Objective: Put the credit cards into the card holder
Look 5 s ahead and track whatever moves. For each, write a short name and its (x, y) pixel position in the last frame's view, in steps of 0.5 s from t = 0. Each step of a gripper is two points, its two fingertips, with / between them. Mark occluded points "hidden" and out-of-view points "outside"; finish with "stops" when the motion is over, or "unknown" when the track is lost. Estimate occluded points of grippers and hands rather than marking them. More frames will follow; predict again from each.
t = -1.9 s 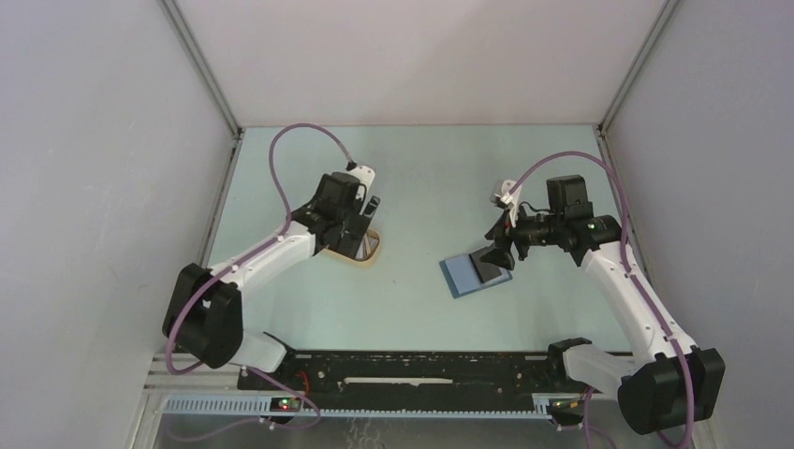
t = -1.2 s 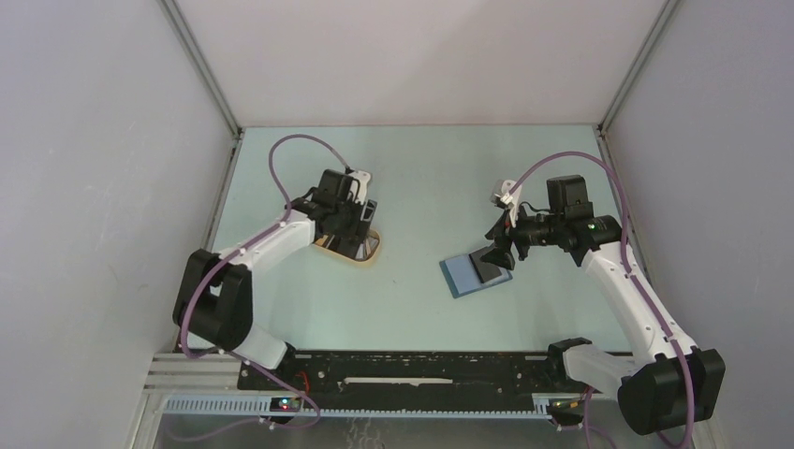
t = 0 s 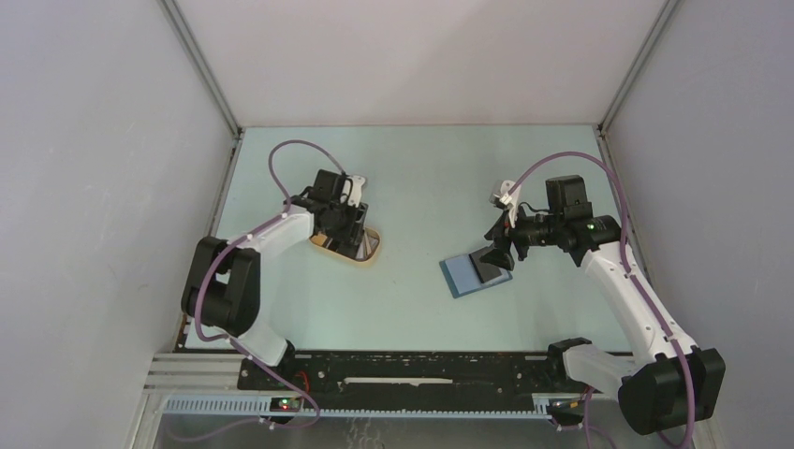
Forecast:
black credit card: (350, 243) (357, 243) (358, 243) (358, 243) (357, 243) (356, 243) (356, 243) (356, 242) (359, 240) (360, 238) (381, 237)
robot's left gripper: (345, 235)/(360, 240) (345, 228)/(358, 232) (346, 230)/(352, 231) (350, 231)/(353, 232) (349, 237)/(353, 237) (351, 239)/(354, 239) (351, 239)/(355, 239) (349, 237)/(356, 238) (333, 220)/(346, 220) (324, 212)/(343, 213) (336, 214)/(352, 213)
robot's right gripper: (477, 258)/(484, 238) (474, 261)/(479, 241) (411, 247)/(417, 239) (372, 227)/(380, 224) (367, 230)/(376, 228) (366, 238)/(372, 237) (366, 239)/(368, 238) (367, 237)/(367, 237) (371, 233)/(371, 233) (370, 230)/(370, 230) (375, 228)/(375, 228)

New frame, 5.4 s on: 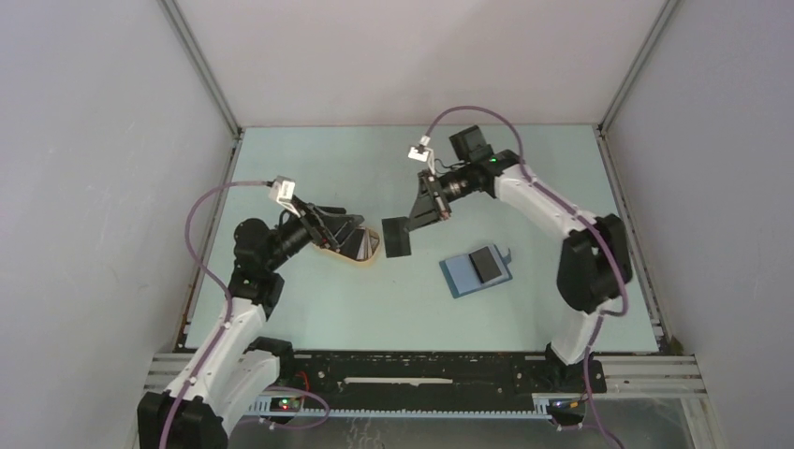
black credit card: (397, 236) (440, 259) (461, 261) (470, 259) (474, 259) (477, 259) stops
robot's left gripper: (347, 210)/(362, 217) (394, 246)/(402, 270) (416, 262)/(429, 285) (426, 276)/(440, 293) (439, 273)/(446, 280) (467, 266)/(469, 268) (466, 278)/(468, 279) (465, 277)/(467, 278) (465, 278)/(467, 278) stops
robot's right gripper: (405, 228)/(405, 228) (456, 256)/(456, 256) (473, 253)/(473, 253) (479, 252)/(479, 252) (482, 252)/(482, 252) (486, 251)/(486, 251) (487, 250)/(487, 250) (489, 251)/(489, 251) (488, 255)/(488, 255) stops

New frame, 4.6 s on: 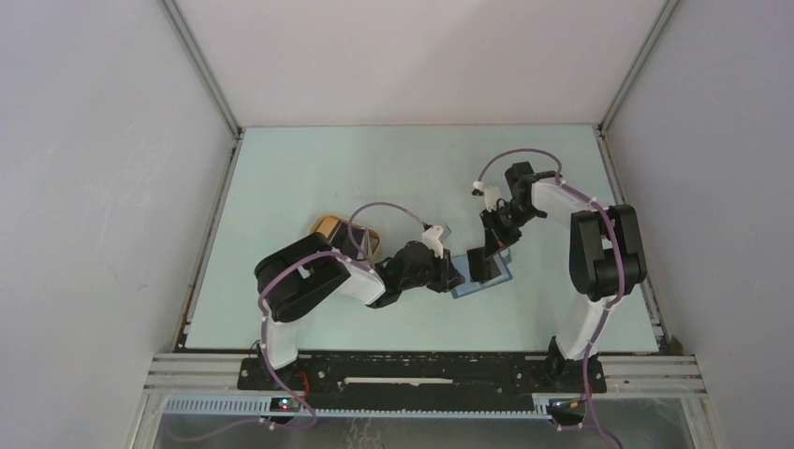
black credit card: (479, 264) (476, 265) (476, 267) (476, 267) (479, 269) (477, 271) (475, 272) (473, 272) (467, 273) (461, 275) (460, 275)
robot's left gripper: (462, 278)/(463, 278) (459, 277)/(460, 277) (456, 276)/(458, 276) (456, 276)/(458, 276) (456, 276)/(458, 276) (456, 276)/(458, 276) (454, 276)/(455, 277) (453, 276)/(454, 276) (453, 276)/(454, 276) (447, 278)/(450, 278) (442, 276)/(445, 277)
robot's right gripper: (485, 257)/(485, 257) (483, 259)/(483, 259) (482, 259)/(482, 259) (483, 259)/(483, 259) (486, 262)/(486, 262) (483, 264)/(483, 264) (482, 264)/(482, 264) (480, 264)/(480, 264) (472, 266)/(472, 266) (462, 269)/(468, 267) (459, 260)/(466, 255)

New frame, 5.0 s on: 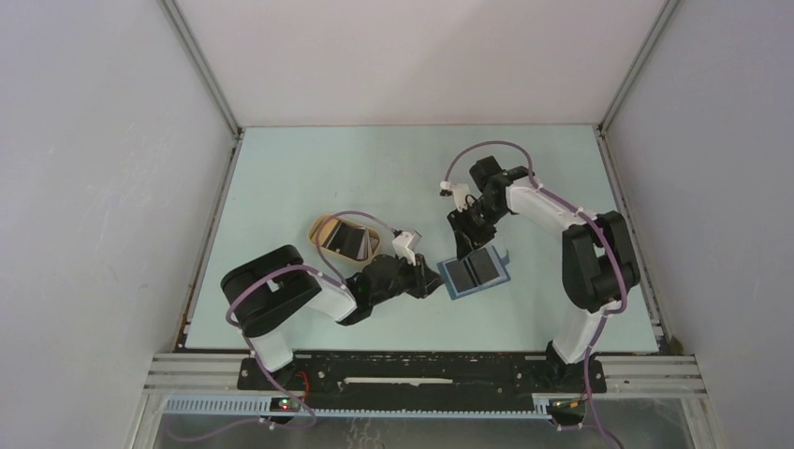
robot's left gripper: (441, 276)/(444, 277) (426, 253)/(432, 257) (371, 223)/(401, 237) (363, 236)/(391, 249) stops
robot's right gripper: (459, 259)/(466, 254) (467, 250)/(469, 247) (454, 289)/(452, 266) (461, 297)/(456, 270) (460, 297)/(455, 269) (461, 296)/(456, 268) (463, 291)/(459, 265) (461, 293)/(458, 266) (461, 294)/(457, 268) (463, 291)/(461, 269) (464, 287)/(463, 267)

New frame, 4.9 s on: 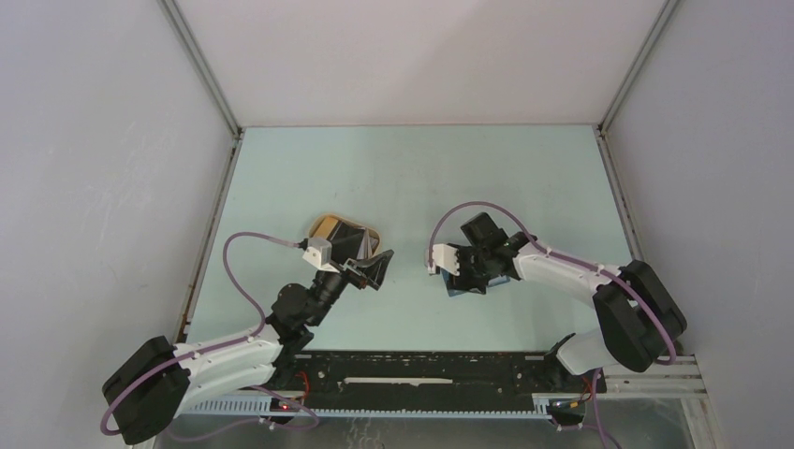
robot's left gripper: (362, 234)/(390, 248) (378, 244)/(395, 250) (420, 246)/(422, 246) (440, 253)/(440, 253) (443, 258)/(443, 258) (436, 256)/(437, 256) (438, 254)/(440, 254) (440, 258)/(441, 258) (444, 259)/(446, 259) (449, 249)/(451, 249) (445, 247)/(446, 247)

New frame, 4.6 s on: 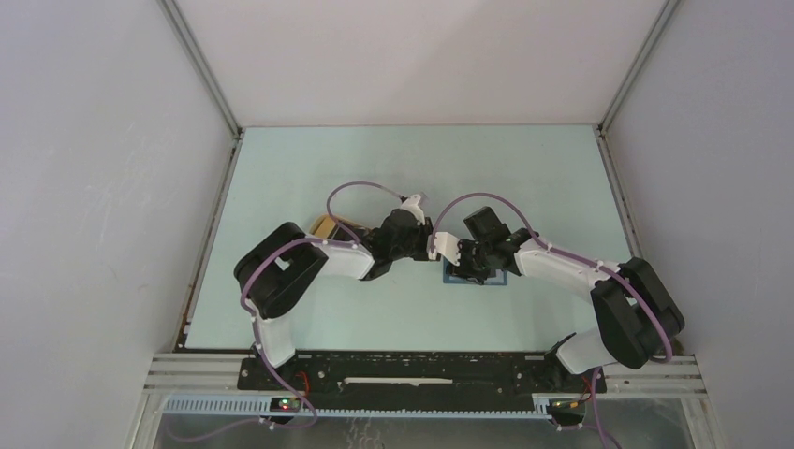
robot's left gripper: (446, 248)/(447, 248) (445, 248)/(447, 248) (447, 250)/(449, 250) (451, 251)/(453, 251) (450, 252)/(457, 253) (450, 256)/(464, 259) (456, 257)/(473, 263) (454, 255)/(474, 262) stops
robot's right gripper: (463, 277)/(465, 264) (463, 277)/(465, 264) (463, 277)/(464, 264) (463, 277)/(464, 264) (464, 279)/(467, 257) (475, 259)/(484, 236) (486, 240)/(494, 232) (480, 255)/(490, 246) (479, 259)/(489, 252) (482, 261)/(491, 255) (493, 254)/(493, 254)

